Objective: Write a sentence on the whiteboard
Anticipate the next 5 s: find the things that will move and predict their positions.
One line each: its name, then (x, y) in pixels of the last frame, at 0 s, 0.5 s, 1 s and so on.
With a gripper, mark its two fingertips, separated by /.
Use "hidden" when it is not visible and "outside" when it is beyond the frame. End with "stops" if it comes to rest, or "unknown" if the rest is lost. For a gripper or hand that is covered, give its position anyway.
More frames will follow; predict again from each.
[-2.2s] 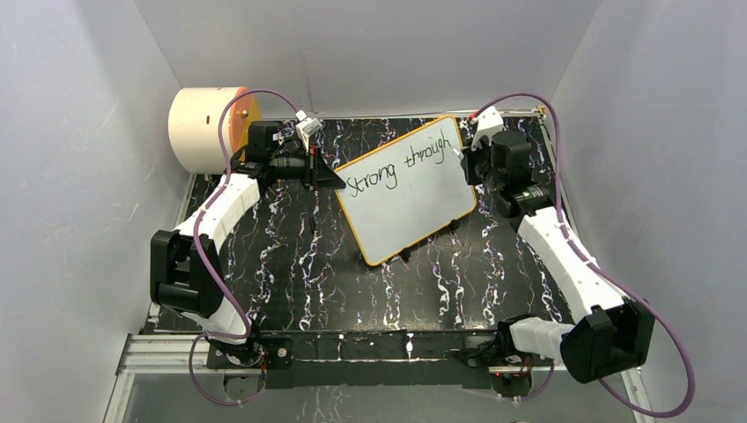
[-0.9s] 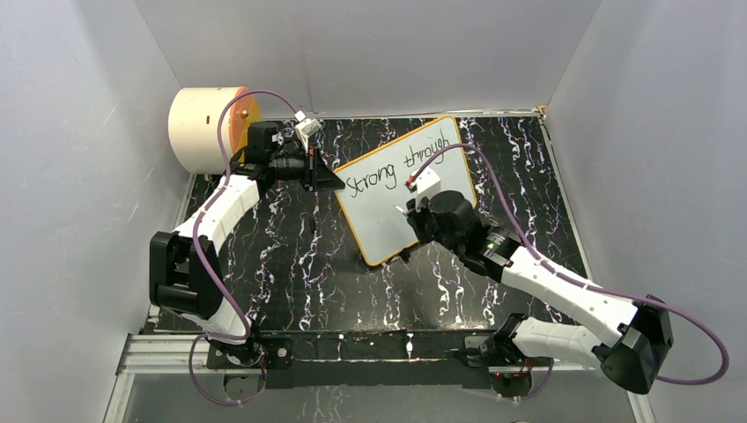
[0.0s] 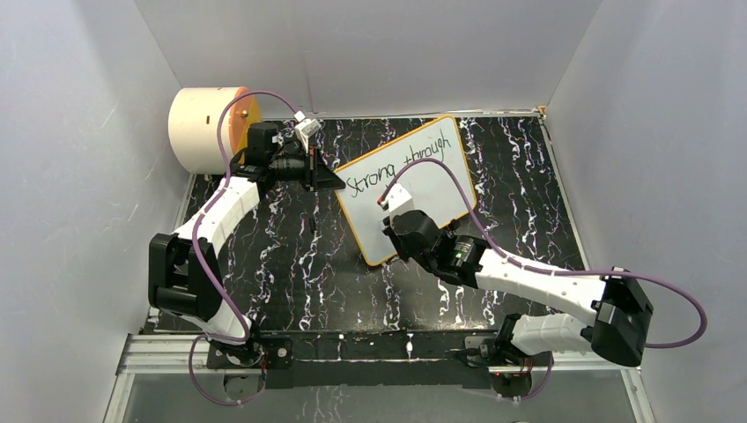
robot's right gripper: (393, 232)/(396, 230) (389, 228)/(392, 226) (390, 227)/(393, 225) (393, 225)/(396, 223) (391, 223)/(394, 221) (391, 224)/(394, 222) (392, 229)/(394, 227) (393, 232)/(396, 230) (394, 231)/(397, 229) (396, 219)/(399, 217) (394, 215)/(397, 213)

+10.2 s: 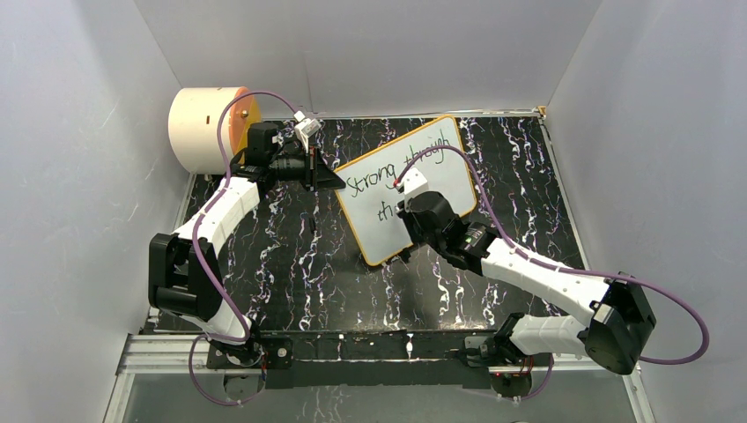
white marker pen: (406, 216) (407, 215) (408, 214) (409, 213) (409, 215) (410, 218) (413, 217) (420, 212) (426, 207) stops
robot's right gripper: (407, 219)/(410, 217) (412, 215)/(415, 214) (411, 213)/(414, 211) (408, 214)/(411, 212) (407, 218)/(410, 216) (412, 223)/(415, 222) (415, 220)/(418, 218) (422, 213)/(425, 211) (430, 208)/(433, 206) stops

